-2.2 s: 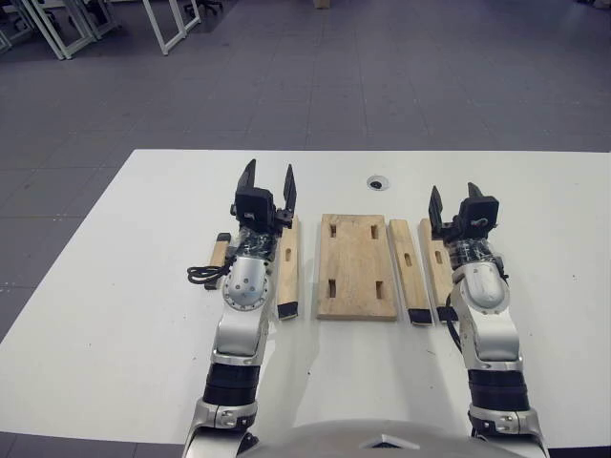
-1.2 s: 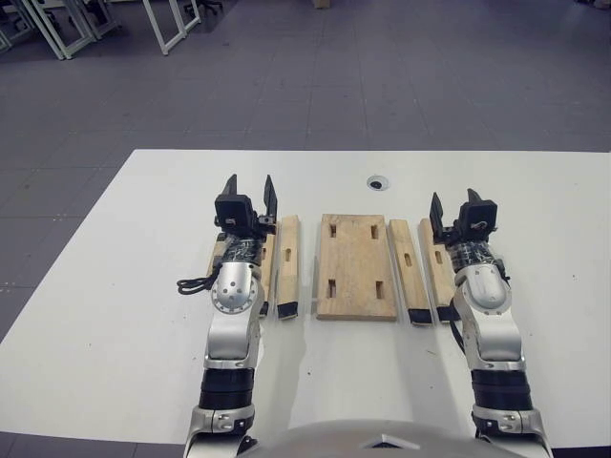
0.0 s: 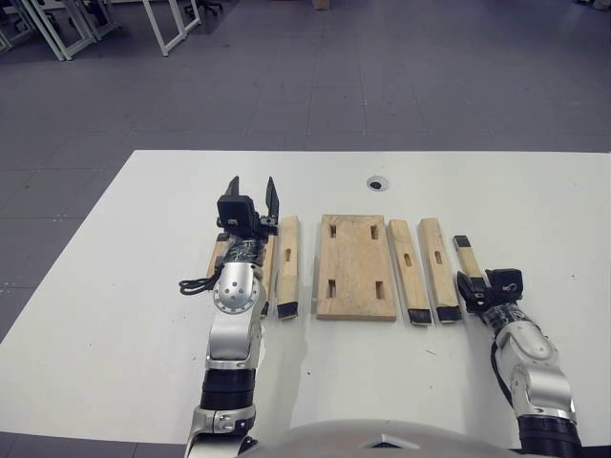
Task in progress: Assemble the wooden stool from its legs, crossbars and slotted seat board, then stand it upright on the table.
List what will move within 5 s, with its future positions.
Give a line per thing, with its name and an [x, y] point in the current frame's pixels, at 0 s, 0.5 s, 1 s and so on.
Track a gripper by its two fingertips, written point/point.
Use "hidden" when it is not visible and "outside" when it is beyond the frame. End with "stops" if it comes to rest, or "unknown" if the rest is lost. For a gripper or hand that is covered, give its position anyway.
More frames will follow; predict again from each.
short wooden crossbar with black ends: [469, 263] [438, 233] [388, 182] [373, 199] [359, 216] [348, 219] [246, 228] [247, 239] [237, 237] stops
slotted wooden leg with black tip: [263, 266] [263, 266] [263, 266] [263, 266] [263, 266] [263, 266] [263, 266] [261, 266] [253, 266] stops
left gripper: [238, 176]/[270, 177] [278, 174]/[302, 173] [346, 172]/[355, 167] [339, 180]/[348, 175] [333, 188]/[341, 183] [322, 190]/[328, 186] [227, 204]/[235, 200] [226, 216]/[234, 212] [214, 213]/[221, 209] [221, 217]/[228, 214] [228, 217]/[236, 214]
right gripper: [458, 272]/[487, 270] [435, 246]/[453, 240] [395, 202]/[409, 187] [380, 216]/[392, 199] [365, 230]/[375, 212] [364, 238]/[377, 210] [402, 221]/[425, 203] [400, 225]/[423, 206] stops

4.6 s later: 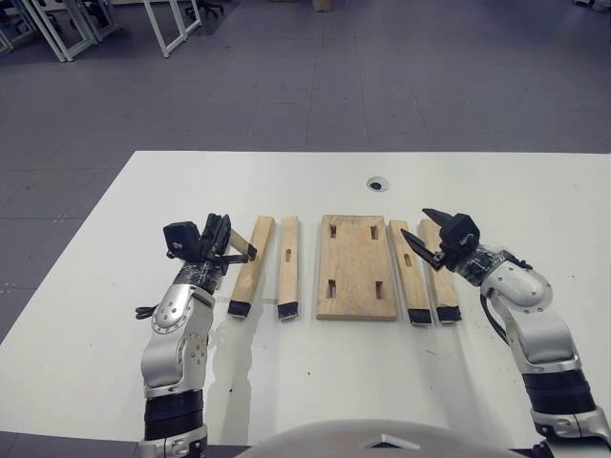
short wooden crossbar with black ends: [239, 242] [241, 239] [242, 239] [242, 238] [242, 234] [242, 234] [226, 183] [288, 120] [347, 113] [361, 126] [380, 135]
slotted wooden leg with black tip: [251, 266] [248, 267] [251, 268] [253, 268] [253, 266] [253, 267] [255, 214] [338, 157] [401, 156] [412, 173] [430, 177]
left gripper: [221, 218]/[227, 215] [230, 217]/[239, 214] [229, 192]/[241, 191] [219, 163]/[235, 163] [188, 145]/[209, 144] [216, 249]/[241, 251] [232, 251]/[256, 250] [287, 215]/[309, 215] [327, 218]/[349, 226] [335, 227]/[356, 239] [330, 224]/[347, 239]
right gripper: [400, 229]/[422, 209] [401, 229]/[423, 210] [398, 230]/[420, 211] [396, 231]/[417, 212] [395, 233]/[417, 215] [395, 232]/[417, 214] [391, 224]/[415, 208] [379, 197]/[412, 189] [369, 182]/[398, 179] [368, 186]/[383, 187] [388, 192]/[391, 197]

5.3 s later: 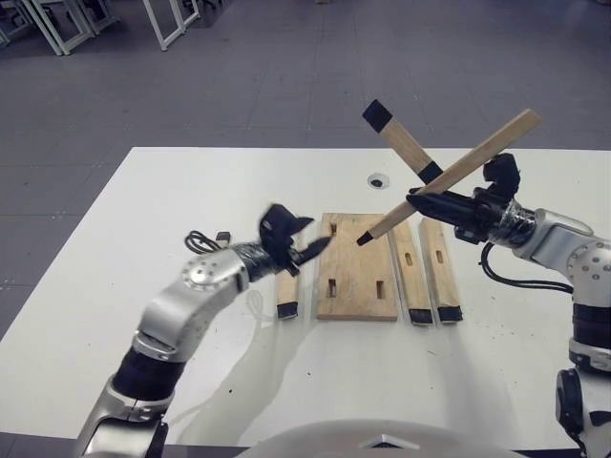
short wooden crossbar with black ends: [404, 143] [395, 154] [382, 181] [360, 189] [355, 188] stops
slotted wooden leg with black tip: [450, 177] [440, 186] [428, 202] [403, 205] [396, 202] [395, 199] stops
slotted wooden leg with black tip: [288, 266] [288, 266] [275, 265] [268, 265] stops
slotted wooden seat board: [355, 266] [354, 266] [329, 275] [317, 280] [320, 275] [324, 269] [328, 263] stops
left gripper: [314, 219]/[331, 238] [320, 259]/[330, 282] [295, 266]/[301, 284] [285, 267]/[286, 285] [294, 258]/[294, 278] [306, 246]/[308, 269] [318, 234]/[321, 259] [323, 236]/[327, 261] [310, 240]/[314, 264] [311, 240]/[316, 264] [297, 227]/[305, 251]
right gripper: [411, 190]/[406, 198] [403, 198]/[397, 206] [398, 213]/[389, 226] [379, 215]/[371, 230] [376, 212]/[368, 227] [378, 209]/[369, 224] [380, 206]/[370, 220] [381, 207]/[369, 222] [418, 211]/[401, 230] outside outside

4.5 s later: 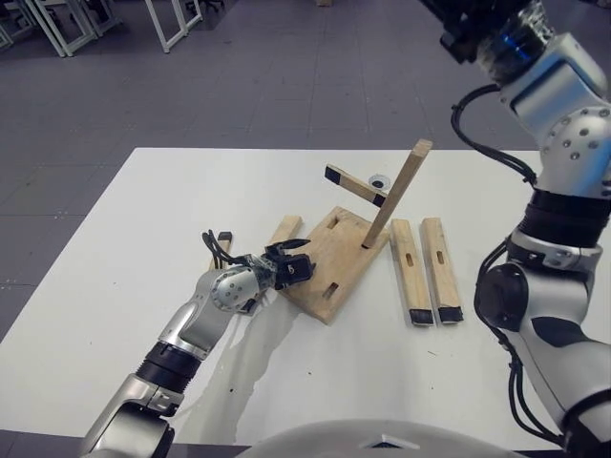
slotted wooden leg with black tip: [396, 196] [397, 195] [398, 195] [397, 195] [396, 189] [398, 180] [399, 177] stops
slotted wooden seat board: [332, 263] [331, 263] [329, 263] [327, 264] [338, 266] [354, 267] [363, 266] stops
slotted wooden leg with black tip: [440, 269] [440, 269] [440, 269] [440, 269] [441, 270] [466, 225] [477, 127] [412, 61] [338, 94] [325, 135] [249, 141]
left gripper: [311, 240]/[316, 264] [297, 227]/[305, 251] [282, 214]/[294, 237] [263, 234]/[275, 255] [285, 256]/[292, 279] [287, 236]/[302, 257] [305, 178]/[326, 187] [346, 133]/[365, 127] [348, 135]/[367, 130] [347, 156]/[364, 154] [269, 154]/[290, 155]
right gripper: outside outside [453, 126]/[484, 125] [440, 237]/[471, 232] [436, 287]/[467, 282] [458, 252]/[487, 251] [472, 167]/[498, 170] [433, 129]/[455, 128] [388, 181]/[409, 170] [382, 211]/[399, 193] [385, 264]/[392, 235]

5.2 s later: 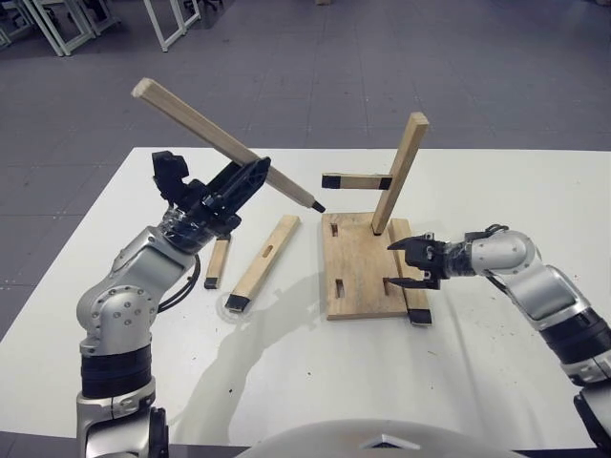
short wooden crossbar with black ends: [357, 181] [366, 201] [365, 204] [367, 205] [369, 207] [366, 211] [369, 212] [371, 213] [373, 214] [374, 211] [376, 206]
slotted wooden leg with black tip: [400, 175] [412, 194] [408, 190] [408, 188] [410, 191] [405, 194] [408, 193] [411, 193] [413, 194] [415, 192] [415, 187]
slotted wooden seat board: [363, 266] [368, 287] [380, 288] [389, 289] [390, 291] [390, 293] [392, 293] [395, 294] [397, 294] [397, 291] [396, 287]
slotted wooden leg with black tip: [410, 271] [411, 271] [423, 268] [430, 266] stops
slotted wooden leg with black tip: [228, 145] [264, 186] [285, 201] [300, 213] [309, 217] [320, 217] [326, 218] [331, 218] [334, 219] [335, 216] [335, 210]
left gripper: [248, 159]/[270, 160] [285, 194]/[299, 203] [300, 206]/[313, 216] [313, 215]/[324, 226] [322, 220]/[332, 234] [329, 222]/[339, 240] [334, 222]/[344, 240] [339, 223]/[348, 241] [342, 224]/[351, 242] [343, 221]/[353, 239] [301, 179]/[318, 195]
right gripper: [386, 280]/[387, 248] [394, 321]/[373, 300] [409, 293]/[388, 273] [414, 288]/[394, 268] [409, 309]/[390, 287] [398, 296]/[384, 272] [375, 254]/[369, 229] [352, 213]/[354, 187] [345, 203]/[352, 177] [362, 178]/[377, 153] [414, 162]/[437, 140]

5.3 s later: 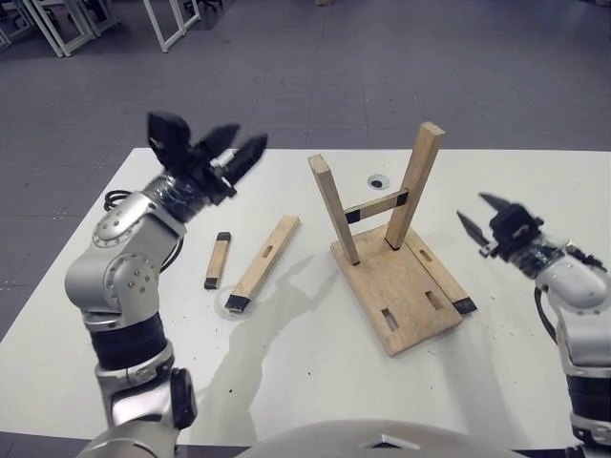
slotted wooden leg with black tip: [414, 187] [414, 192] [414, 196] [414, 200] stops
slotted wooden seat board: [395, 287] [385, 291] [377, 293] [369, 295] stops
slotted wooden leg with black tip: [334, 210] [328, 207] [326, 205] stops
short wooden crossbar with black ends: [218, 260] [218, 260] [218, 260] [218, 260] [218, 260] [216, 261] [236, 180] [293, 115] [345, 138] [347, 138] [355, 145]
left gripper: [240, 126]/[266, 136] [264, 15]/[303, 17] [246, 13]/[287, 14] [228, 10]/[271, 11] [196, 186]/[229, 187] [198, 268]/[219, 267] [216, 210]/[237, 216] [261, 152]/[284, 168] [305, 165]/[324, 186] [305, 164]/[323, 186] [309, 168]/[329, 192]
right gripper: [457, 211]/[478, 194] [421, 283]/[426, 263] [413, 279]/[421, 260] [405, 275]/[415, 257] [407, 248]/[423, 233] [408, 241]/[426, 228] [397, 234]/[409, 222] [387, 173]/[398, 169] [383, 100]/[400, 103] [374, 109]/[391, 111] [375, 108]/[391, 108]

